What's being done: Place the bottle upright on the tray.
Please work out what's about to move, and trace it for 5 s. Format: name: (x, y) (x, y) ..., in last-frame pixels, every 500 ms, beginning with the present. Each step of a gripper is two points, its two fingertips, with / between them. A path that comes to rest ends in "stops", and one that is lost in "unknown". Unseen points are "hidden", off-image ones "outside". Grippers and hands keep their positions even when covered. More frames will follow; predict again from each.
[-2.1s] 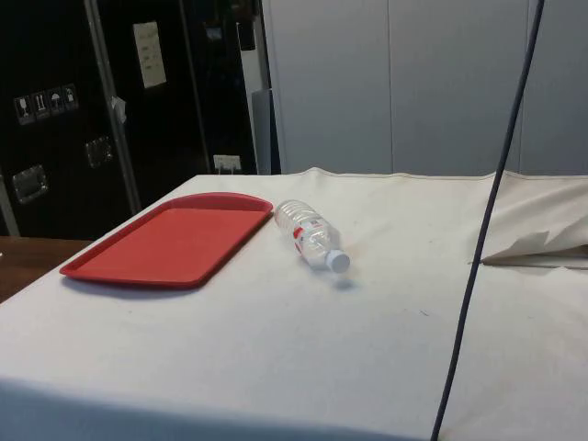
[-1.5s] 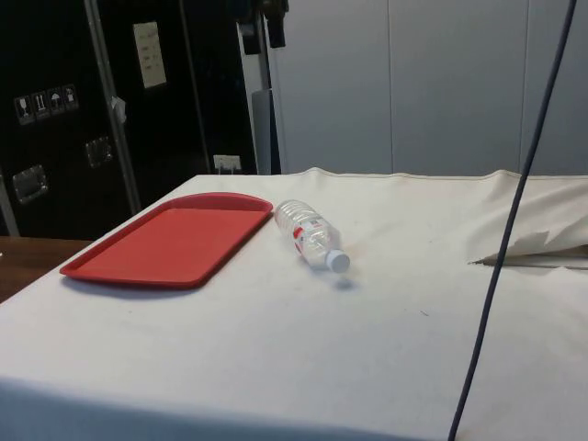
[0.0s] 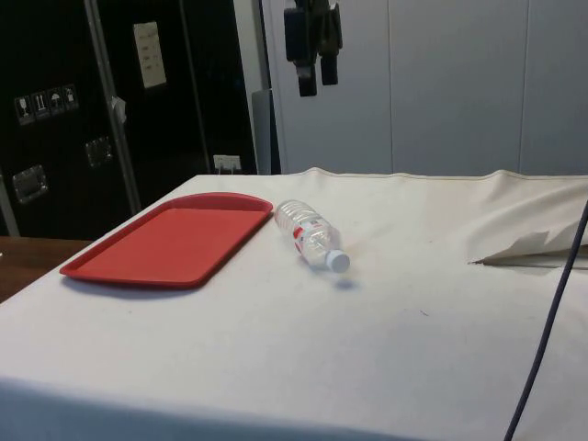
black two-finger gripper: (308, 95)/(330, 84) (316, 121)/(338, 107) (320, 144)/(341, 128) (325, 154)/(343, 136) (329, 160)/(344, 141) (334, 166)/(345, 146) (339, 166)/(347, 147) (339, 169)/(341, 150) (337, 171)/(333, 151) (337, 171)/(331, 152) (339, 172)/(327, 152)

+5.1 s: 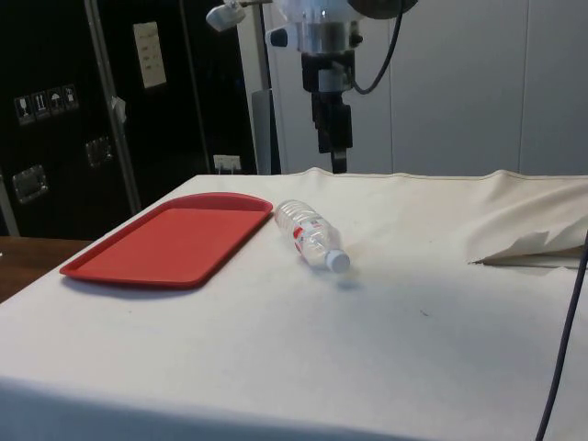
black two-finger gripper: (340, 172)/(326, 152) (342, 173)/(323, 152) (343, 174)/(319, 152) (345, 175)/(316, 151) (346, 174)/(313, 150) (347, 173)/(310, 148) (349, 172)/(308, 148) (351, 177)/(307, 153) (352, 181)/(305, 159) (352, 185)/(303, 164) (353, 188)/(300, 169)

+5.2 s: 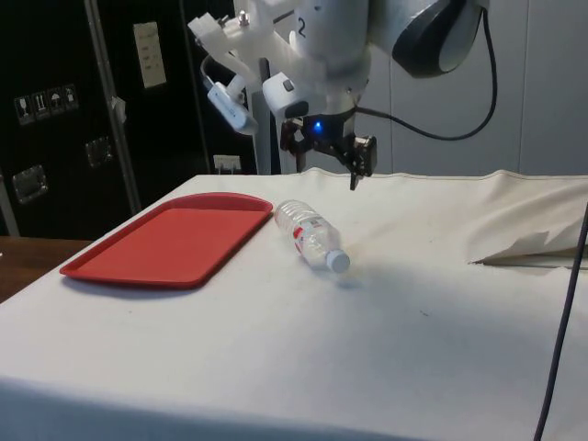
black two-finger gripper: (353, 189)/(300, 171) (353, 191)/(298, 176) (352, 193)/(296, 181) (351, 194)/(294, 184) (348, 194)/(290, 186) (345, 198)/(287, 189) (341, 207)/(283, 199) (340, 214)/(283, 210) (338, 221)/(283, 221) (338, 225)/(285, 229) (338, 226)/(288, 236)

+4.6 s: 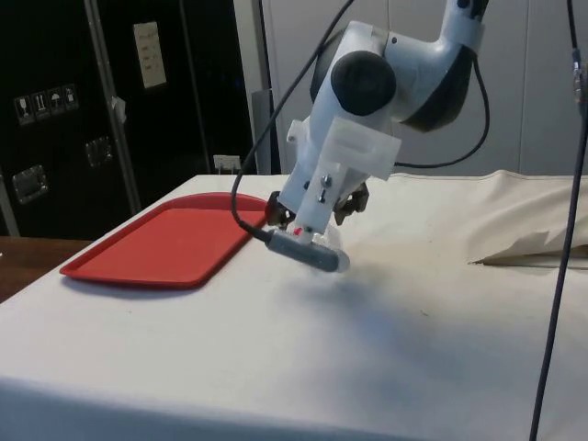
clear plastic water bottle: (310, 233) (310, 233) (310, 233) (310, 233) (310, 233) (300, 208) (291, 183) (282, 158) (271, 150) (259, 145) (248, 142)
black two-finger gripper: (338, 225)/(286, 231) (338, 226)/(288, 237) (336, 226)/(288, 238) (333, 230)/(293, 243) (330, 234)/(298, 247) (321, 210)/(288, 221) (311, 187)/(278, 194) (302, 163)/(268, 168) (291, 156)/(256, 159) (280, 152)/(244, 153) (269, 149)/(231, 148)

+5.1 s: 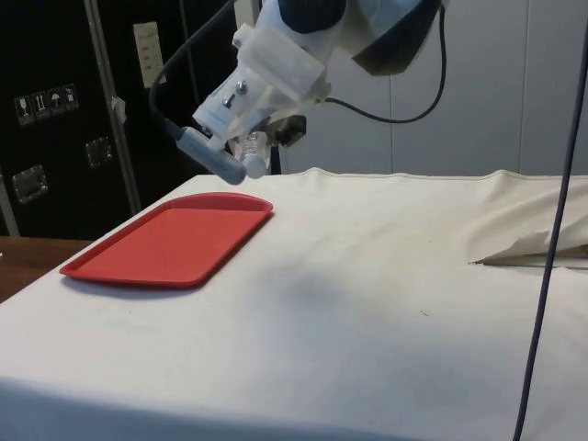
clear plastic water bottle: (246, 141) (234, 137) (224, 135) (215, 136) (207, 136) (200, 133) (198, 135) (192, 140) (185, 146) (179, 152) (172, 157)
black two-finger gripper: (266, 149)/(229, 147) (253, 143)/(217, 139) (242, 141)/(207, 135) (230, 142)/(197, 134) (220, 141)/(187, 130) (212, 138)/(180, 126) (208, 140)/(177, 127) (200, 145)/(171, 132) (191, 151)/(164, 137) (183, 157)/(160, 141) (174, 161)/(155, 145)

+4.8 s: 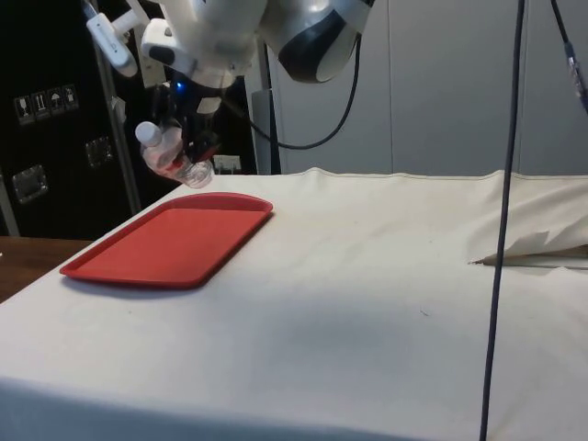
clear plastic water bottle: (175, 155) (168, 160) (160, 164) (153, 165) (153, 163) (155, 159) (159, 156) (161, 154) (162, 154) (163, 154) (160, 158)
black two-finger gripper: (178, 160)/(157, 143) (168, 163)/(153, 146) (157, 167)/(147, 149) (149, 168)/(143, 151) (148, 165)/(145, 148) (151, 161)/(147, 144) (155, 156)/(150, 141) (157, 153)/(153, 139) (156, 152)/(155, 139) (157, 153)/(157, 140) (153, 156)/(154, 143)

